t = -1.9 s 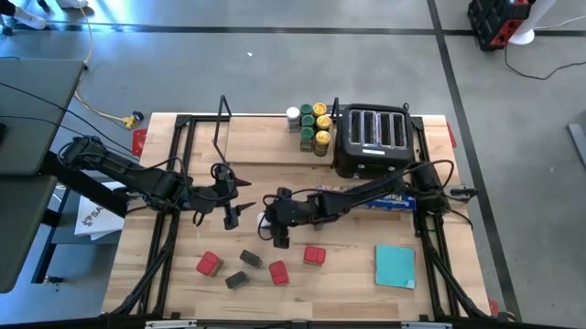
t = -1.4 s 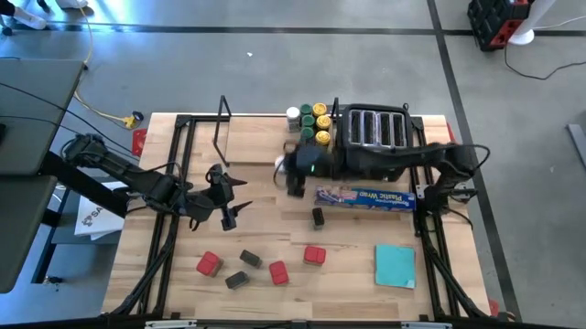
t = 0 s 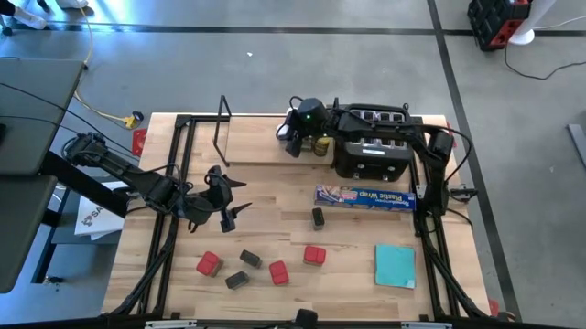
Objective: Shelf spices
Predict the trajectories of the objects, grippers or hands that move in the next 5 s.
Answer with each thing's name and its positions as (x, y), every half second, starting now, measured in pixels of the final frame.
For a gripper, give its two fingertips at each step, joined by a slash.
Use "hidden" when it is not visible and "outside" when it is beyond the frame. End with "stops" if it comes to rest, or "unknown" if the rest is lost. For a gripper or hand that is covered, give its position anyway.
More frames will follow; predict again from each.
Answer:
green-capped spice jar: (307, 140) (307, 140) (307, 140) (307, 140) (307, 140) (307, 140) (310, 149) (310, 151) (310, 152) hidden (310, 152)
robot's left gripper: (247, 185)/(251, 203) (247, 185)/(252, 203) (247, 185)/(252, 203) (247, 185)/(252, 203) (247, 185)/(252, 203) (247, 185)/(252, 203) (247, 185)/(252, 203) (247, 185)/(252, 203) (247, 185)/(252, 203) (246, 185)/(251, 203) (242, 164)/(251, 181)
robot's right gripper: (280, 135)/(283, 126) (280, 135)/(283, 126) (282, 131)/(286, 122) (280, 136)/(284, 127) (281, 138)/(285, 128) (282, 139)/(287, 129) (284, 140)/(289, 127) (282, 135)/(288, 121) (283, 127)/(288, 112) (291, 174)/(292, 155) (304, 194)/(304, 180)

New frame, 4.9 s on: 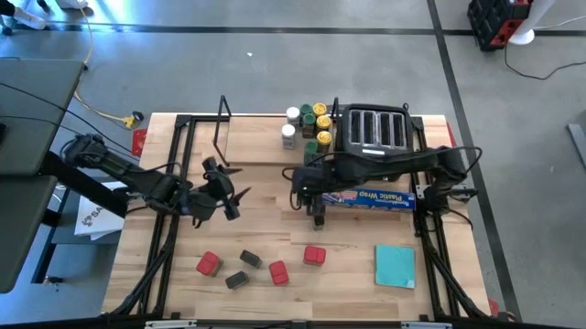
green-capped spice jar: (310, 152) (310, 152) hidden hidden hidden hidden hidden hidden (308, 136) stops
robot's left gripper: (243, 169)/(251, 186) (247, 158)/(255, 174) (260, 155)/(265, 171) (258, 151)/(264, 166) (261, 154)/(267, 169) (268, 155)/(273, 170) (269, 159)/(274, 173) (271, 149)/(276, 163) (288, 149)/(290, 156) (300, 147)/(300, 148) (292, 160)/(292, 161)
robot's right gripper: (303, 195)/(303, 178) (306, 177)/(306, 175) (307, 165)/(307, 165) (308, 156)/(308, 156) (310, 145)/(310, 145) (303, 155)/(303, 155) (298, 144)/(298, 144) (301, 133)/(301, 133) (314, 144)/(314, 144) (316, 146)/(316, 146) (319, 147)/(319, 147)

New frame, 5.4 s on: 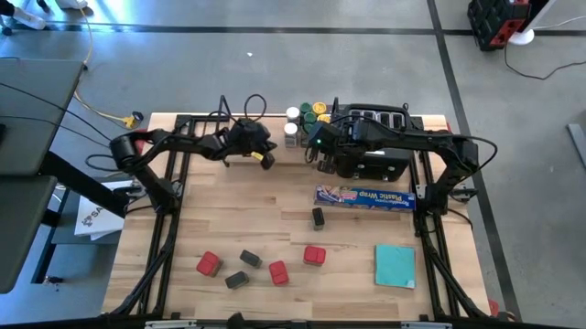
robot's left gripper: (277, 146)/(277, 146) (284, 143)/(284, 143) (285, 142)/(285, 142) (290, 148)/(290, 148) (297, 141)/(297, 141) (298, 138)/(298, 138) (298, 139)/(298, 139) (296, 165)/(296, 165) (285, 198)/(285, 198) (277, 188)/(277, 188) (276, 187)/(276, 187)
robot's right gripper: (323, 143)/(323, 143) (323, 144)/(323, 144) (324, 144)/(324, 144) (320, 151)/(320, 151) (322, 152)/(322, 152) (322, 152)/(322, 152) (323, 153)/(323, 153) (315, 160)/(315, 160) (306, 200)/(306, 200) (326, 213)/(319, 204) (325, 221)/(312, 217)

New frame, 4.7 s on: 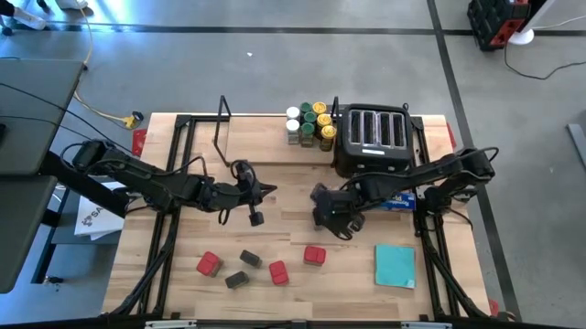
black spice tin: (318, 218) (318, 218) hidden (278, 212) (267, 207) stops
robot's left gripper: (277, 187)/(277, 187) (276, 187)/(276, 187) (275, 188)/(275, 188) (251, 177)/(251, 177) (238, 172)/(238, 173) (231, 168)/(236, 175) (242, 183)/(248, 190) (265, 196)/(268, 207) (268, 193)/(273, 208) (260, 190)/(268, 204) (261, 194)/(268, 208)
robot's right gripper: (330, 216)/(319, 207) (324, 219)/(311, 217) (311, 214)/(303, 211) (287, 213)/(282, 209) (272, 207)/(267, 199) (274, 207)/(268, 194) (313, 198)/(311, 184) (311, 210)/(313, 195) (310, 208)/(313, 194) stops

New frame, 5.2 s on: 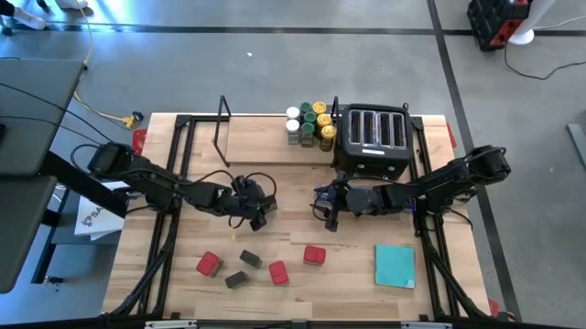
black spice tin: (267, 207) (269, 196) (270, 174) (269, 158) (267, 143) (266, 127) (266, 127) (266, 127) (266, 127) (268, 126) (272, 124)
robot's left gripper: (263, 193)/(269, 206) (270, 194)/(272, 200) (270, 168)/(272, 174) (264, 131)/(266, 136) (264, 123)/(265, 130) (266, 121)/(267, 129) (269, 118)/(271, 129) (262, 113)/(265, 124) (254, 121)/(257, 131) (261, 123)/(263, 130) (268, 121)/(270, 127)

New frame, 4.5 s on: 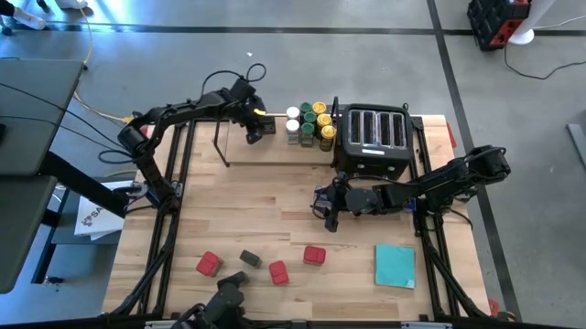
black spice tin: (251, 260) (251, 260) (251, 260) (251, 260) (251, 260) (251, 260) (251, 260) (251, 258) (253, 251) (256, 237) (266, 187)
robot's left gripper: (261, 123)/(263, 130) (268, 121)/(270, 127) (270, 115)/(273, 125) (256, 113)/(260, 125) (250, 161)/(252, 176) (251, 213)/(250, 229) (254, 250)/(248, 265) (257, 247)/(252, 262) (253, 245)/(250, 255) (256, 240)/(254, 248) (262, 187)/(261, 194)

